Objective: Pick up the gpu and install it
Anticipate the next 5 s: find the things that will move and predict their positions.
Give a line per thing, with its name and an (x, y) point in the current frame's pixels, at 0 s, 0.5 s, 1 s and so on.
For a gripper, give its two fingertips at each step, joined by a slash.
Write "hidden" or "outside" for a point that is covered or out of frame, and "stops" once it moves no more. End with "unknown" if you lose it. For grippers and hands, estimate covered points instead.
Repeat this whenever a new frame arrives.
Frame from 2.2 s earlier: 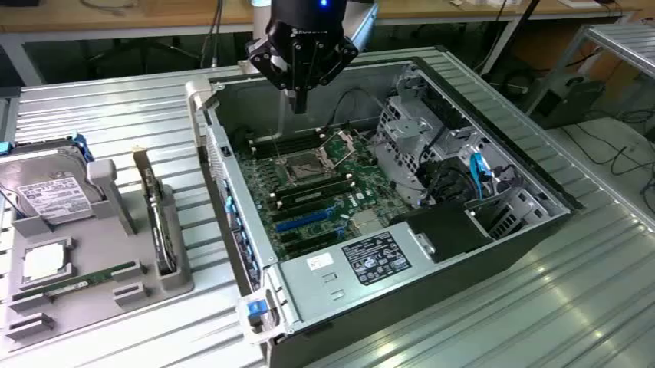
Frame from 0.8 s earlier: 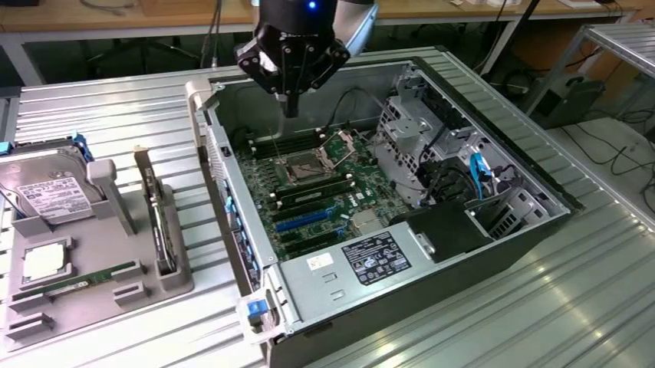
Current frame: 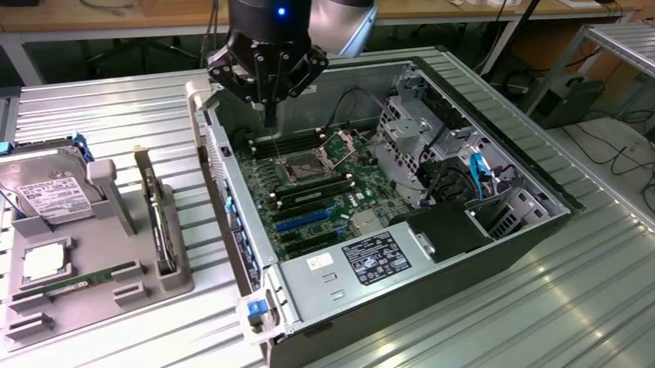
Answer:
gripper: (265, 124)/(264, 124) (246, 130)/(245, 130) (216, 141)/(216, 141) (199, 150)/(199, 150) (180, 160)/(179, 160) (159, 170)/(158, 170) (145, 177)/(145, 177) (144, 178)/(144, 178) (144, 178)/(144, 178) (144, 178)/(144, 178) (154, 176)/(134, 179)

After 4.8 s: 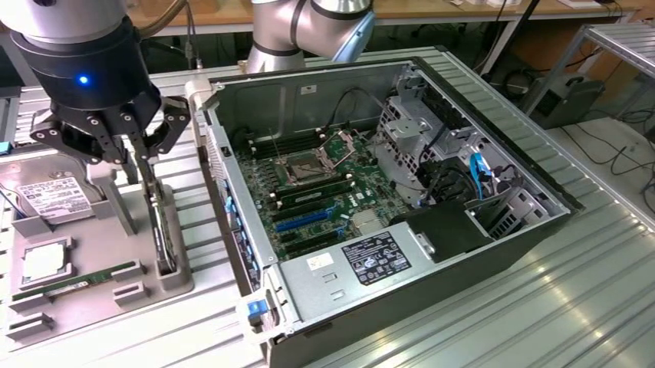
gripper: (149, 177)/(139, 179) (157, 177)/(131, 182) (153, 184)/(128, 189) (151, 191)/(126, 196) (153, 197)/(129, 202) (163, 200)/(140, 205) (165, 205)/(143, 210) (165, 211)/(143, 216) (166, 215)/(144, 220) (168, 219)/(146, 224) (169, 223)/(148, 228)

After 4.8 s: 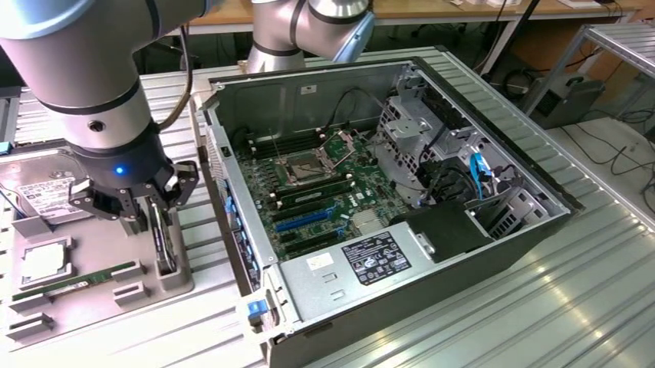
graphics card: (158, 220) (158, 220) (158, 220) (157, 220) (157, 221) (157, 222) (157, 221) (158, 221) (157, 217) (154, 209) (149, 198)
gripper: (169, 222)/(147, 227) (169, 223)/(148, 228) (169, 223)/(149, 228) (169, 223)/(149, 227) (169, 223)/(149, 227) (166, 224)/(152, 227) (165, 224)/(152, 227) (165, 224)/(152, 227) (164, 221)/(151, 225) (160, 210)/(146, 214) (156, 198)/(142, 201)

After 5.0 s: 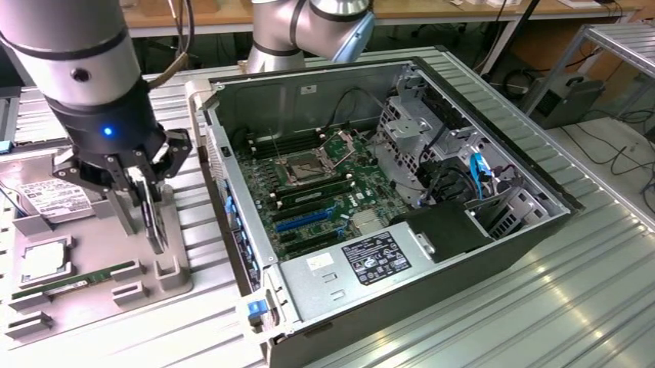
graphics card: (149, 198) (147, 189) (144, 179) (146, 171) (159, 158) (179, 142) (206, 139) (233, 136) (259, 133) (285, 132) (304, 133)
gripper: (156, 198)/(142, 201) (153, 187)/(138, 190) (151, 174)/(136, 178) (153, 165)/(136, 169) (159, 153)/(142, 156) (185, 134)/(168, 138) (215, 127)/(198, 130) (238, 123)/(222, 126) (260, 120)/(245, 122) (287, 119)/(273, 122) (308, 121)/(294, 124)

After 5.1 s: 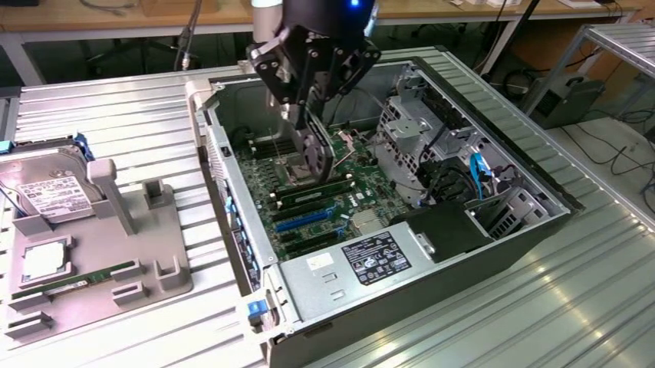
graphics card: (308, 133) (325, 133) (337, 133) (347, 133) (347, 133) (347, 133) (347, 134) (347, 134) (345, 133) stops
gripper: (311, 122)/(298, 124) (329, 123)/(316, 126) (348, 125)/(336, 128) (355, 126)/(344, 129) stops

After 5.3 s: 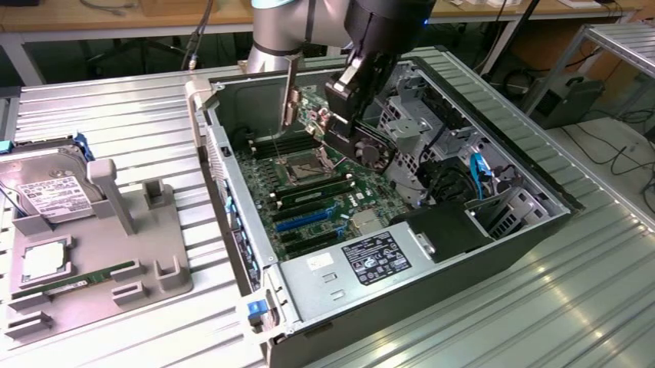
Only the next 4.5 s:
graphics card: (339, 131) (338, 132) (337, 133) (336, 134) (335, 136) (334, 138) (332, 141) (331, 145) (330, 149) (329, 153)
gripper: (351, 126)/(344, 132) (350, 127)/(345, 134) (349, 129)/(345, 136) (349, 130)/(345, 138) (347, 132)/(346, 140) (347, 133)/(346, 142) (346, 135)/(347, 144) (345, 137)/(348, 145) (344, 138)/(348, 147) (341, 144)/(346, 153)

